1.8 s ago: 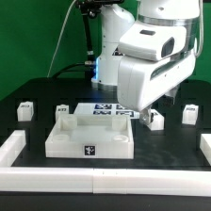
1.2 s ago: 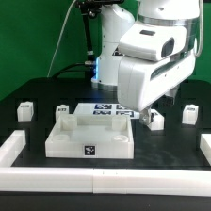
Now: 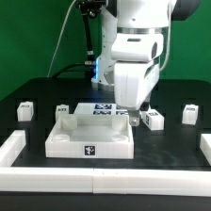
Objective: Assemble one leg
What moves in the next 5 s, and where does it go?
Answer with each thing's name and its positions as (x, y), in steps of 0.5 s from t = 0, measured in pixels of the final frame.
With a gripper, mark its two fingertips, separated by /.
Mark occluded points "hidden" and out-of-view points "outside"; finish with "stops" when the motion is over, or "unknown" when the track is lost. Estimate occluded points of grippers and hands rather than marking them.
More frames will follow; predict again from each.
white square tabletop: (91, 136) (91, 136) (91, 136) (91, 136) (91, 136) (98, 138) (106, 141) (114, 144) (142, 149) (164, 154) (167, 155)
gripper: (136, 123)/(142, 112) (119, 118)/(117, 109) (117, 120)/(116, 110) (101, 123)/(100, 112) (103, 129)/(103, 117) (102, 124)/(102, 121) (102, 123)/(102, 122) (121, 128)/(121, 127) (149, 134)/(149, 133) (169, 139)/(168, 138) (169, 142)/(167, 136)

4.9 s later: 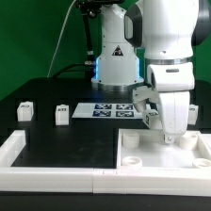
gripper: (169, 140)/(168, 138) (170, 145)/(166, 133) (168, 139)/(166, 127) (165, 114)/(167, 105) (152, 115)/(168, 108) (156, 111)/(185, 109) (174, 108)/(203, 108) (165, 108)/(195, 109) (171, 103)/(199, 104) (174, 108)/(201, 110) (176, 112)/(203, 113)

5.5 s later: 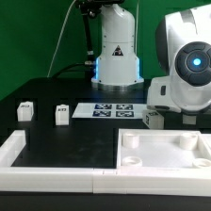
white table leg with tags: (190, 114) (189, 106) (191, 90) (193, 87) (190, 90) (187, 94) (196, 95) (202, 100) (203, 109) (207, 115) (206, 120)
gripper: (184, 112)/(196, 113) (184, 112)/(195, 112) (186, 78)/(199, 78) (186, 85)/(200, 84) (174, 86)/(189, 84) (177, 89)/(191, 88) (190, 93)/(206, 91) (192, 93)/(209, 90) (195, 104)/outside (196, 111)/outside (195, 118)/outside

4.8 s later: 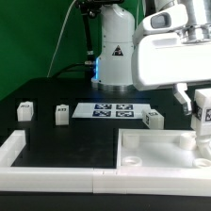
white table leg with tags: (206, 116) (206, 125) (205, 134) (208, 137) (205, 138) (205, 141) (206, 142) stops
gripper: (195, 112)/outside (197, 126)/outside (194, 133)/outside (197, 133)/outside (194, 134)/outside (193, 138)/(209, 136) (195, 139)/outside (184, 141)/outside (184, 119)/outside (188, 125)/outside (189, 126)/outside

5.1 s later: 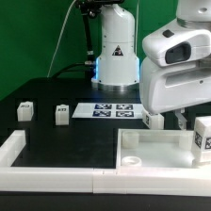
gripper: (190, 127)/outside (186, 132)/outside (197, 131)/outside (200, 130)/outside (199, 128)/outside (203, 127)/outside (190, 126)/outside (191, 132)/outside (194, 133)/outside (201, 131)/outside (198, 128)/outside

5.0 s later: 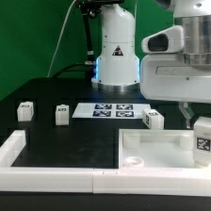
gripper: (198, 128)/outside (204, 126)/outside (195, 125)/outside (190, 132)/outside (191, 137)/outside (200, 135)/outside (196, 132)/outside (198, 131)/outside (194, 128)/outside (187, 131)/outside (192, 134)/outside

